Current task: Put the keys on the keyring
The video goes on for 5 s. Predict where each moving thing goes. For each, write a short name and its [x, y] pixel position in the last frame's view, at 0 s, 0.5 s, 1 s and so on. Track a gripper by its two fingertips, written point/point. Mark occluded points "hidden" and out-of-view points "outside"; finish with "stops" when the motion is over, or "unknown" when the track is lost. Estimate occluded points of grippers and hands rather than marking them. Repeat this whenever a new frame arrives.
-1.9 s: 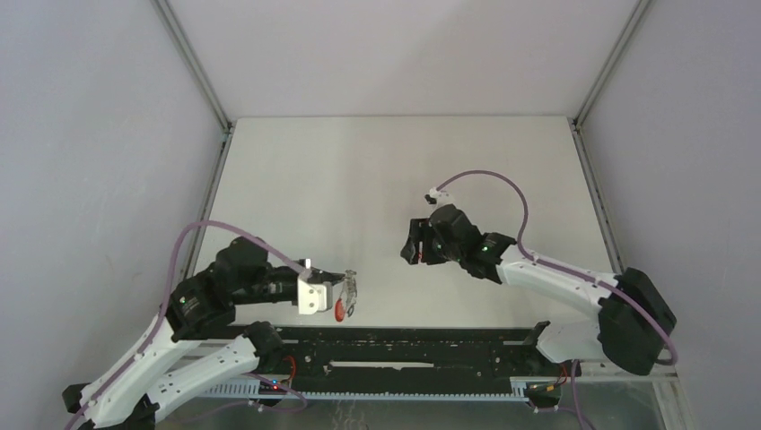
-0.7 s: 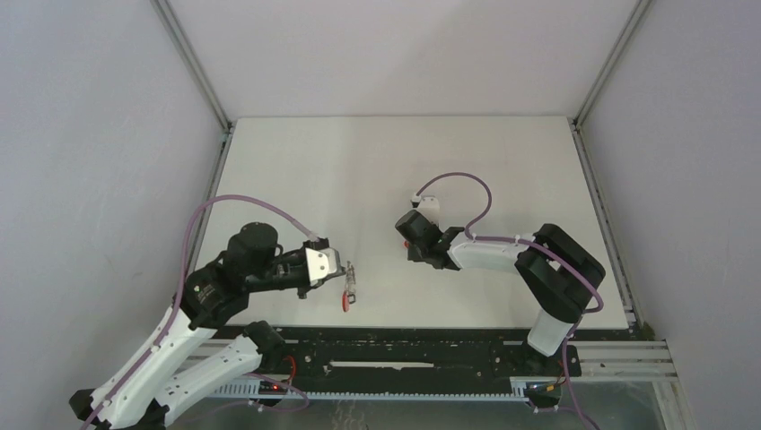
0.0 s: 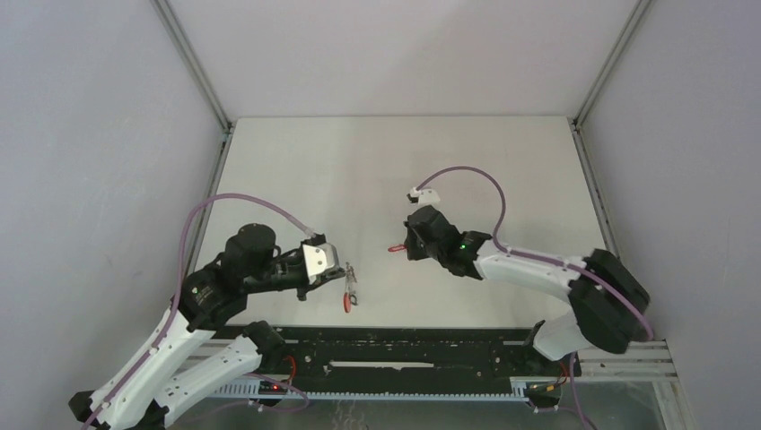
key with red tag: [400, 248] [378, 297] [365, 302] [347, 290] [358, 295] [351, 294] [346, 290] [344, 287] stops
robot's right gripper: [407, 243]/[407, 243] [383, 284]/[383, 284] [366, 289]/[366, 289] [348, 277]/[348, 277] [362, 285]/[362, 285] [352, 284]/[352, 284] [345, 278]/[345, 278] [344, 275]/[344, 275] [347, 270]/[347, 270] stops

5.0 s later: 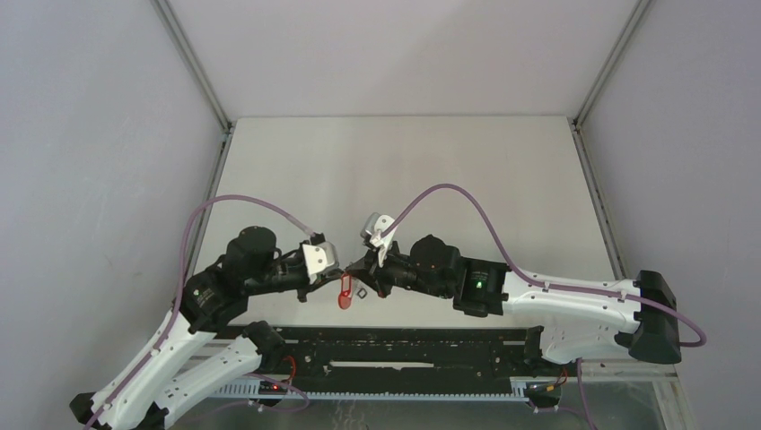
metal keyring with red grip and black tag: [348, 286] [346, 285] [346, 286] [351, 286] [355, 290] [359, 297] [359, 299] [360, 304] [360, 299] [357, 302] [357, 306]
key with red tag: [346, 282] [349, 282] [352, 282] [358, 282] [362, 287] [365, 295] stops
robot's left gripper: [345, 274]/[345, 274] [344, 272]/[344, 272] [344, 271]/[344, 271] [348, 270]/[348, 270] [353, 272]/[353, 272] [357, 278]/[357, 278] [357, 282]/[357, 282] [357, 283]/[357, 283] [358, 276]/[358, 285] [354, 278]/[353, 290] [354, 283]/[353, 290]
robot's right gripper: [348, 267]/[348, 267] [351, 266]/[351, 266] [352, 265]/[352, 265] [353, 267]/[353, 267] [365, 268]/[372, 247] [366, 272]/[367, 244] [360, 284]/[358, 265] [356, 282]/[355, 274] [356, 277]/[356, 277] [355, 279]/[355, 279] [353, 283]/[353, 283]

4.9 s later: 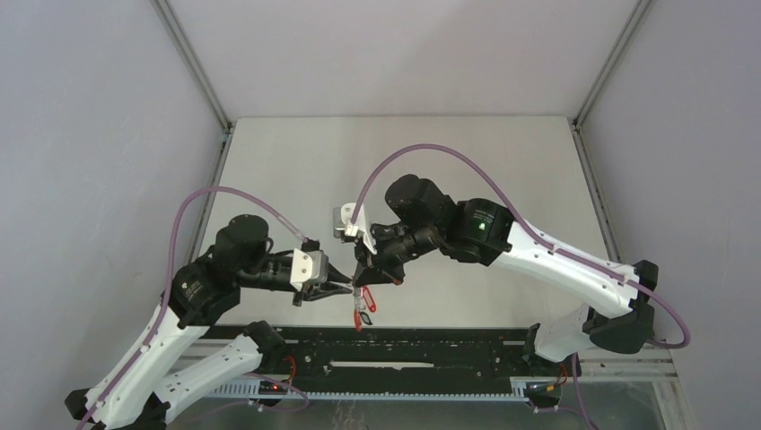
metal keyring with red grip and black tag: [358, 306] [353, 305] [355, 295] [356, 284] [356, 275] [354, 269] [353, 270] [354, 273] [354, 274] [356, 283] [359, 295]
key with red tag: [367, 298] [365, 299] [363, 288] [362, 275] [360, 263] [358, 256] [358, 255] [361, 259] [359, 260] [360, 270] [364, 283]
robot's left gripper: [354, 283]/[353, 289] [353, 286]/[353, 286] [351, 275]/[351, 275] [353, 264]/[353, 264] [350, 251]/[350, 251] [349, 247]/[349, 247] [347, 249]/[347, 249] [348, 251]/[348, 251] [349, 253]/[349, 253] [350, 261]/[350, 261] [357, 274]/[357, 274]
robot's right gripper: [354, 283]/[354, 283] [352, 286]/[352, 286] [369, 274]/[369, 254] [364, 267]/[363, 246] [366, 262]/[369, 244] [360, 265]/[361, 260] [364, 261]/[364, 261] [368, 265]/[368, 265] [367, 267]/[367, 267] [371, 270]/[373, 231] [361, 270]/[360, 223]

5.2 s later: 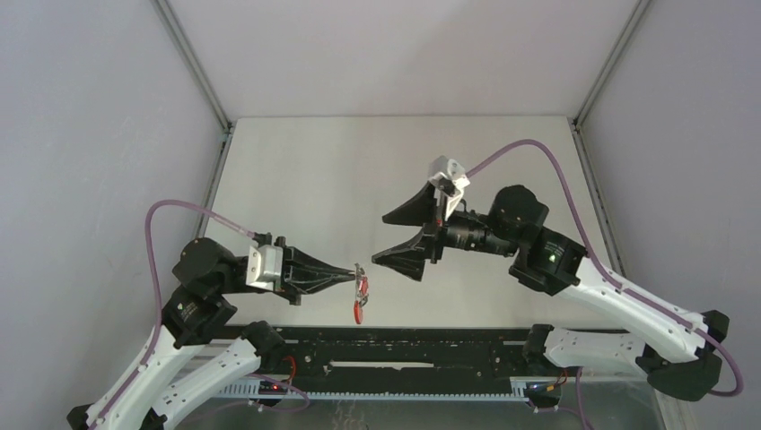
metal keyring with red grip and black tag: [359, 295] [360, 292] [365, 287] [364, 290] [364, 292] [365, 290] [364, 295] [362, 302] [367, 310] [359, 302] [364, 287]
robot's right gripper: [372, 256]/[381, 220] [376, 250]/[381, 224] [373, 268]/[371, 258] [364, 270]/[362, 256] [361, 266]/[360, 261] [361, 263]/[361, 263] [364, 266]/[364, 266] [360, 277]/[360, 277] [362, 281]/[362, 281] [359, 282]/[359, 282] [374, 259]/[379, 244]

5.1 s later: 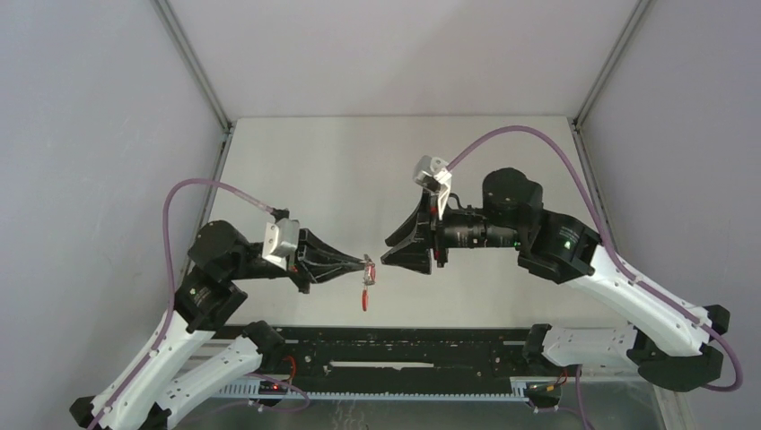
metal keyring with red grip and black tag: [366, 283] [368, 273] [365, 268] [365, 267] [364, 273] [363, 273] [362, 273] [365, 278] [367, 278] [367, 287] [366, 300]
key with red tag: [372, 272] [371, 255] [369, 252] [370, 253] [370, 254] [370, 259] [370, 263] [371, 264] [373, 265] [374, 271] [374, 286]
robot's left gripper: [365, 263]/[365, 263] [363, 245]/[363, 245] [362, 243]/[362, 243] [362, 244]/[362, 244] [361, 245]/[361, 245] [361, 244]/[361, 244] [361, 245]/[361, 245] [363, 250]/[363, 250] [363, 251]/[363, 251] [365, 255]/[365, 268] [364, 270]/[364, 275]
robot's right gripper: [382, 257]/[386, 241] [373, 249]/[376, 237] [370, 245]/[371, 239] [368, 244]/[370, 236] [370, 242]/[370, 242] [371, 250]/[371, 250] [373, 252]/[374, 246] [372, 252]/[372, 234] [361, 249]/[361, 249] [369, 252]/[369, 252] [364, 273]/[364, 273]

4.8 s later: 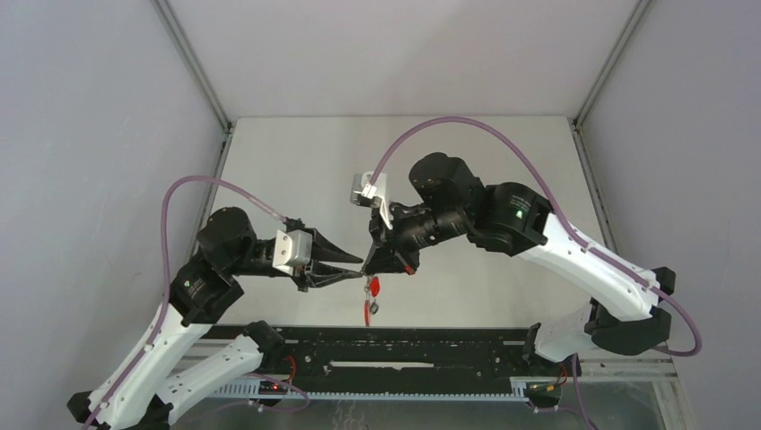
metal keyring with red grip and black tag: [367, 298] [362, 304] [358, 306] [366, 289] [369, 276] [363, 279] [364, 275] [369, 274] [365, 279] stops
key with red tag: [375, 285] [371, 288] [369, 289] [372, 276] [369, 261] [370, 261] [369, 261] [369, 263] [373, 266] [375, 268] [371, 261]
robot's left gripper: [364, 262]/[364, 272] [363, 277]/[363, 279] [362, 282]/[362, 282] [363, 266]/[363, 266] [361, 252]/[361, 252] stops
robot's right gripper: [364, 270]/[364, 270] [361, 274]/[361, 274] [357, 279]/[357, 279] [385, 266]/[387, 253] [372, 250]/[373, 240] [371, 253]/[371, 242] [369, 250]/[368, 248] [368, 250]/[368, 250] [369, 254]/[369, 254] [364, 260]/[365, 259] [369, 261]/[369, 248]

